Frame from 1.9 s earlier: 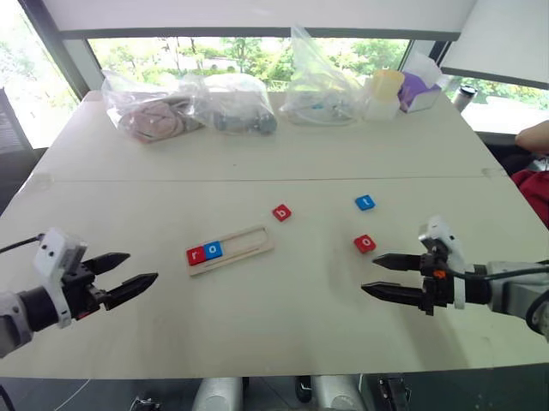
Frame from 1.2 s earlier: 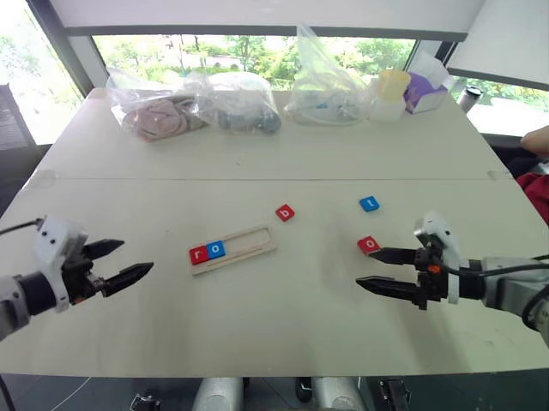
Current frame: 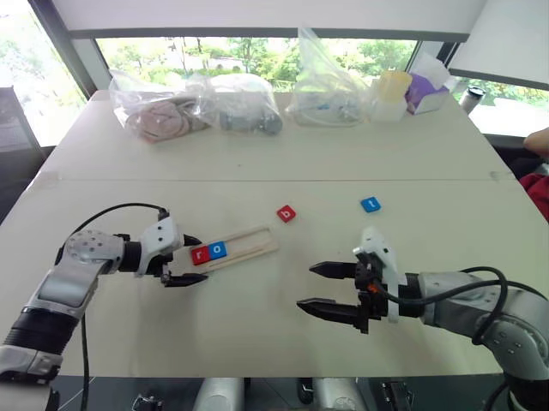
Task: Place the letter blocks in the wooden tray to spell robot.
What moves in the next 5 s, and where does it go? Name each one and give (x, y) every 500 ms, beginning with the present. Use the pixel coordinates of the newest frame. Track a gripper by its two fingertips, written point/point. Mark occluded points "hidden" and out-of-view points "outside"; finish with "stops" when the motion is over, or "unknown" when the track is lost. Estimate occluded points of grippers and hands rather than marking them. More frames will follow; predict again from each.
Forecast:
wooden tray: (234, 252) (261, 262) (265, 259) (261, 259) (256, 258) (261, 259) (248, 258) stops
red letter r block: (201, 255) (225, 261) (232, 255) (228, 254) (224, 254) (228, 253) (215, 253) stops
blue letter o block: (217, 250) (243, 259) (250, 255) (245, 254) (241, 254) (245, 253) (232, 253) stops
red letter b block: (287, 213) (287, 213) (282, 214) (279, 213) (276, 213) (311, 194) (335, 247) (333, 255) stops
red letter o block: hidden (371, 246) (366, 245) hidden hidden hidden (346, 240) stops
blue letter t block: (371, 205) (371, 205) (366, 204) (361, 202) (356, 201) (365, 202) (346, 199) stops
left gripper: (202, 242)/(208, 277) (229, 247)/(228, 281) (236, 241)/(232, 278) (214, 222)/(222, 254) (192, 203)/(212, 230) (214, 184)/(238, 213) (245, 185)/(266, 215) (243, 192)/(263, 221) (235, 195)/(254, 225) (228, 203)/(247, 235) (220, 208)/(242, 239)
right gripper: (309, 269)/(296, 302) (331, 254)/(315, 282) (336, 248)/(317, 272) (311, 228)/(295, 247) (285, 208)/(274, 221) (317, 187)/(306, 202) (340, 236)/(327, 248) (341, 233)/(307, 254) (359, 242)/(347, 282) (336, 236)/(348, 276) (323, 247)/(331, 264)

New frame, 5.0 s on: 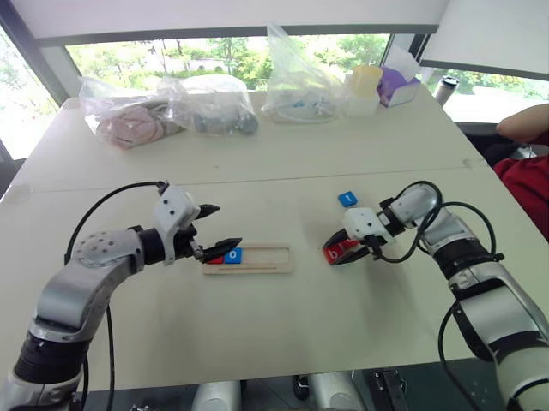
red letter b block: (334, 253) (268, 240) (254, 248) (253, 249) (251, 250) (252, 252) (252, 254) (248, 254) stops
red letter o block: (348, 241) (344, 239) hidden hidden (348, 241) (350, 241) (351, 241) (347, 240) (340, 239) (330, 238) (323, 238)
left gripper: (220, 208)/(242, 239) (191, 228)/(208, 262) (191, 226)/(209, 260) (192, 223)/(210, 256) (192, 220)/(211, 253) (200, 218)/(217, 250) (207, 216)/(224, 249) (226, 213)/(243, 245) (230, 212)/(249, 244) (230, 212)/(249, 243) (228, 217)/(245, 250)
right gripper: (323, 247)/(331, 264) (259, 231)/(262, 251) (250, 235)/(248, 254) (249, 218)/(243, 245) (249, 202)/(238, 235) (270, 183)/(256, 215) (292, 166)/(273, 196) (346, 199)/(321, 219) (344, 224)/(322, 238) (336, 230)/(319, 239) (335, 227)/(310, 241)

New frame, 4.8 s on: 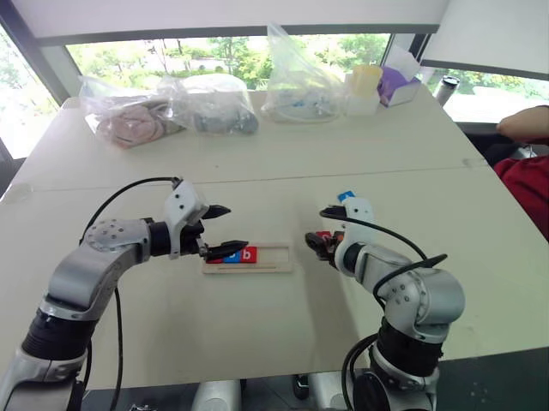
red letter o block: (323, 238) (321, 238) (319, 238) (310, 229) (271, 243) (262, 253) (261, 258) (261, 258) (265, 253) stops
left gripper: (232, 211)/(250, 242) (223, 226)/(238, 262) (214, 241)/(226, 281) (183, 238)/(199, 273) (186, 244)/(201, 282) (192, 244)/(206, 281) (194, 240)/(209, 277) (193, 235)/(210, 271) (197, 229)/(213, 264) (215, 206)/(235, 238) (225, 202)/(245, 235)
right gripper: (337, 228)/(306, 236) (331, 226)/(316, 249) (324, 224)/(326, 261) (307, 219)/(306, 241) (268, 234)/(266, 253) (257, 238)/(256, 264) (258, 236)/(257, 269) (262, 230)/(262, 270) (279, 199)/(272, 237) (322, 188)/(305, 213) (346, 188)/(330, 201)

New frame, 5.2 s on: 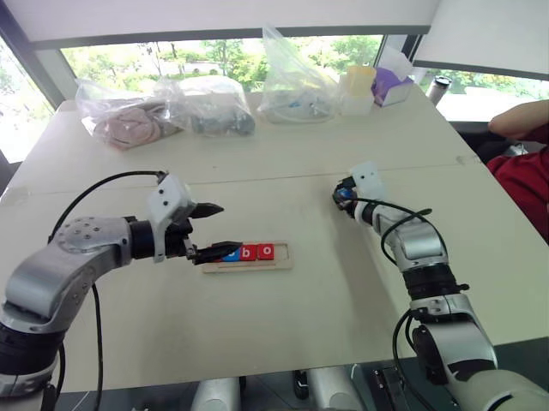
blue letter t block: (345, 194) (344, 222) (343, 249) (342, 251) (345, 251) (302, 245) (288, 249) (281, 252) (276, 252) stops
left gripper: (225, 209)/(243, 244) (230, 213)/(246, 248) (235, 217)/(250, 252) (237, 239)/(243, 283) (242, 246)/(247, 291) (226, 251)/(232, 294) (218, 251)/(228, 293) (219, 248)/(231, 290) (220, 246)/(232, 286) stops
right gripper: (347, 186)/(335, 198) (350, 210)/(328, 219) (352, 235)/(321, 240) (355, 232)/(342, 261) (346, 240)/(340, 264) (298, 235)/(295, 255) (284, 239)/(284, 259) (276, 243)/(277, 263) (276, 238)/(276, 260) (289, 222)/(285, 253) (296, 212)/(290, 247)

